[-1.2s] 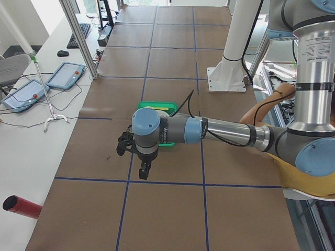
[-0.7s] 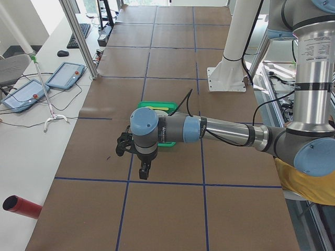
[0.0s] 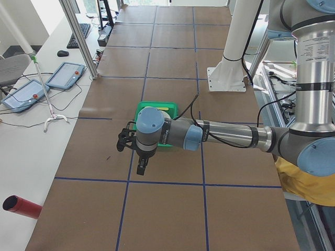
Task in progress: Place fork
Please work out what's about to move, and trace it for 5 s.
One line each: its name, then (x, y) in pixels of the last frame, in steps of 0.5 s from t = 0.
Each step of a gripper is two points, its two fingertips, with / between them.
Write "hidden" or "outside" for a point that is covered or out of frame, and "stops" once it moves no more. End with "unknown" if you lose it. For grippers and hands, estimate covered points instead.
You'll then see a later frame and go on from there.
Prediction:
pale green plastic fork: hidden hidden hidden (157, 125) (157, 125) (157, 125) (157, 124) (157, 125) (156, 130) (156, 136) (155, 138)
black robot gripper: (140, 175)/(141, 173) (144, 161)/(145, 159) (148, 148)/(149, 145) (153, 134)/(153, 131) (154, 133)/(154, 130) (155, 132)/(155, 129) (155, 129)/(156, 127) (155, 128)/(156, 126) (155, 133)/(156, 132) (155, 138)/(155, 137) (153, 141)/(154, 139)

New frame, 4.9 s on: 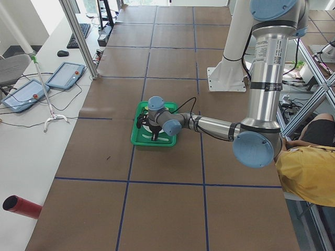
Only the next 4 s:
black robot gripper: (154, 141)/(154, 139) (148, 141)/(149, 139) (143, 143)/(144, 141) (132, 164)/(133, 162) (123, 182)/(125, 179) (126, 186)/(127, 183) (129, 188)/(130, 185) (132, 190)/(133, 187) (133, 189)/(134, 186)

